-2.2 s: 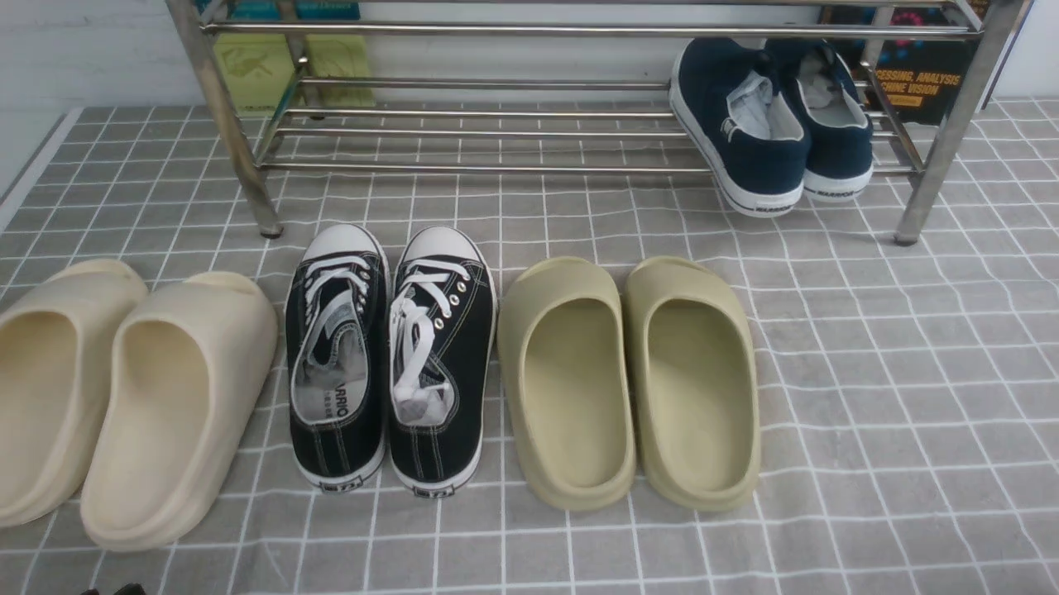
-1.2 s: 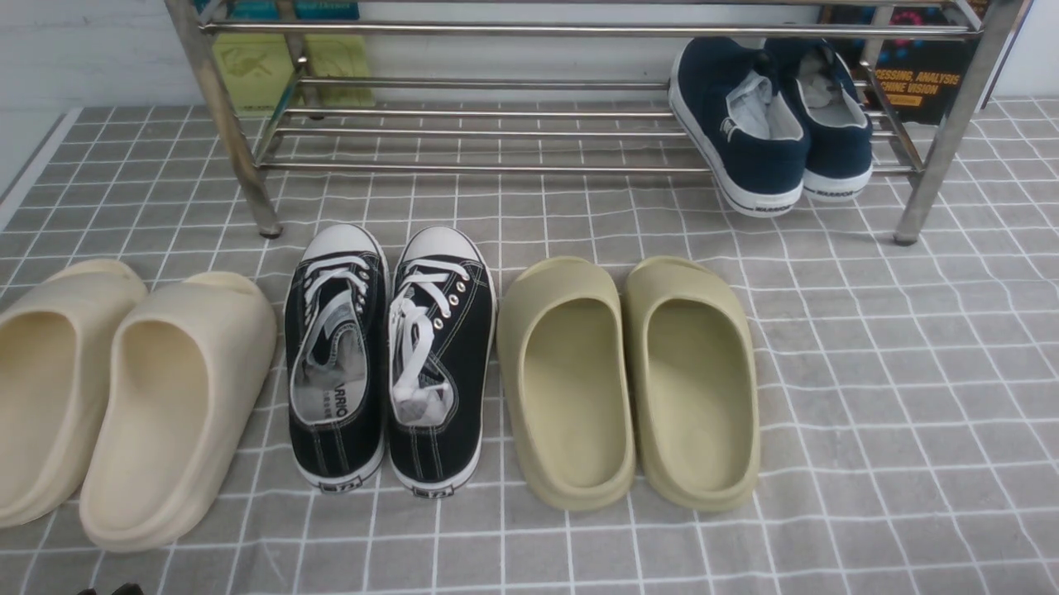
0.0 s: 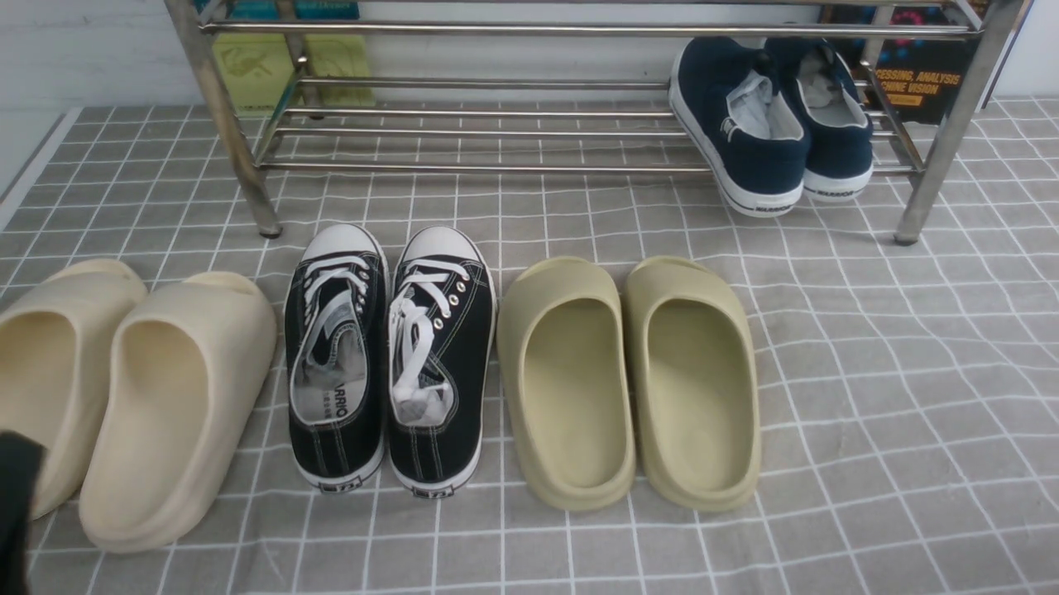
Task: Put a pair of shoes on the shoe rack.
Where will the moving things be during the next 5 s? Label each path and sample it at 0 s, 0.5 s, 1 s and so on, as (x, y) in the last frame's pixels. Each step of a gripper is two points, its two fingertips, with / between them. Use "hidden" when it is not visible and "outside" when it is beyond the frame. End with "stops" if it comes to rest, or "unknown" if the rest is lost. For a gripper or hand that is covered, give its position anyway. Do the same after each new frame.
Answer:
black canvas sneaker with white laces: (338, 357) (338, 357) (338, 357) (334, 353) (319, 331) (364, 185) (375, 133) (379, 122) stops
black canvas sneaker with white laces: (440, 360) (440, 360) (440, 360) (440, 360) (440, 360) (440, 360) (440, 360) (441, 359) (442, 357) (443, 356) (457, 246)
robot's left gripper: outside outside (171, 335)/(171, 335) (299, 395)/(340, 386) (293, 328)/(293, 328) (348, 162)/(348, 162) (358, 119)/(358, 119) (295, 73)/(345, 63) (404, 317)/(450, 309) (429, 376)/(429, 376) (434, 195)/(434, 195)

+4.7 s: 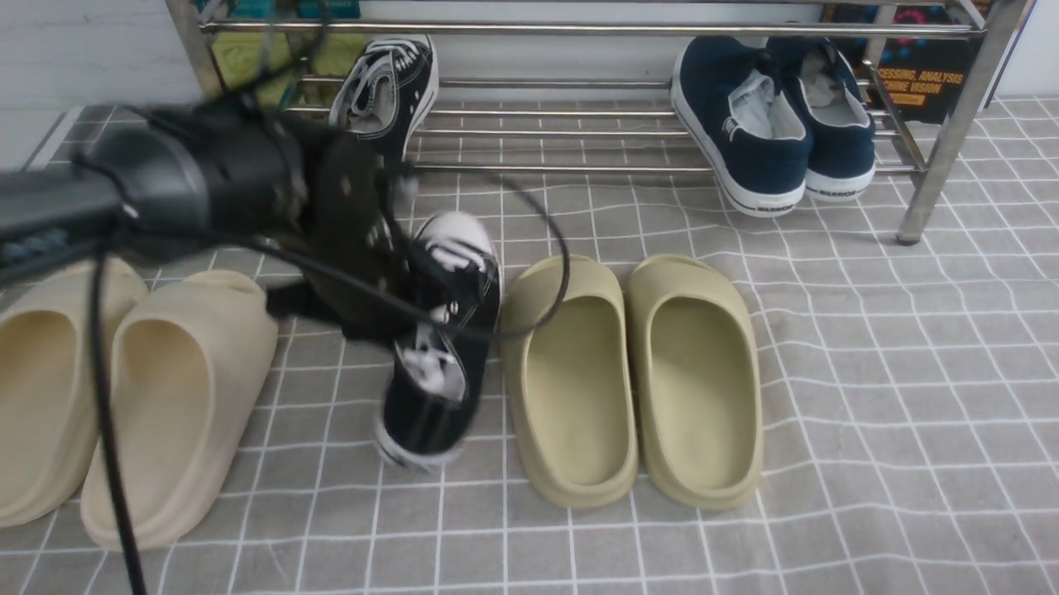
black canvas sneaker with white laces: (440, 339) (468, 183) (483, 114) (486, 121) stops
robot's left gripper: (426, 340)/(426, 340) (450, 179)/(450, 179) (475, 112)/(475, 112) (455, 110)/(490, 98) outside outside (158, 480)/(158, 480) (131, 543)/(131, 543) outside stops

